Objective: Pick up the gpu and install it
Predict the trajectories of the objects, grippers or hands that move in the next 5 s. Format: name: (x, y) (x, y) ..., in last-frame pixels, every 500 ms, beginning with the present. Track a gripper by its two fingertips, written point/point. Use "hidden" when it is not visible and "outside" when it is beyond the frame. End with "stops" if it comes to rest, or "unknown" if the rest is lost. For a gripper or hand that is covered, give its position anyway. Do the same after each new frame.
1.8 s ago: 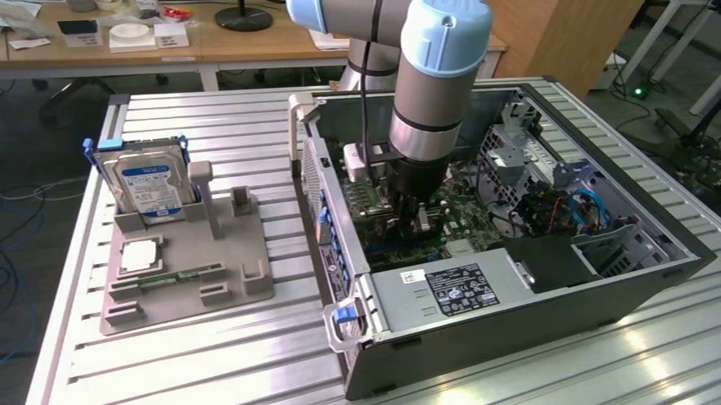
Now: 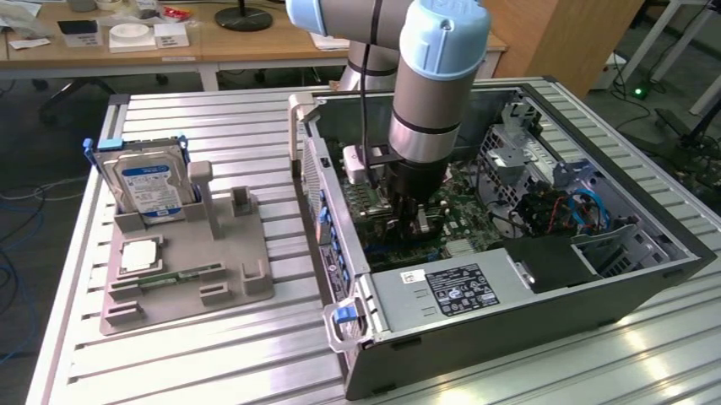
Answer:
gripper: (397, 233)/(400, 243) (397, 232)/(401, 244) (397, 229)/(402, 243) (399, 224)/(404, 238) (401, 218)/(406, 232) (404, 211)/(409, 225) (405, 206)/(411, 220) (406, 208)/(410, 218) stops

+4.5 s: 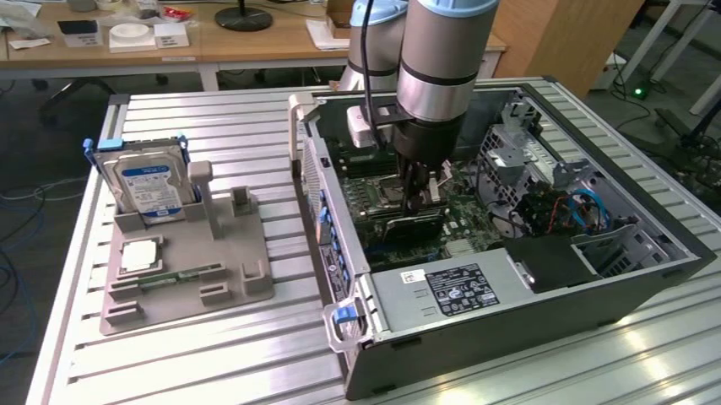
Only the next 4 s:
gripper: (408, 213)/(408, 213) (408, 213)/(408, 213) (408, 213)/(408, 213) (406, 214)/(406, 214) (399, 215)/(399, 215) (390, 216)/(390, 216) (384, 216)/(384, 216) (380, 215)/(381, 215) (376, 215)/(376, 216)

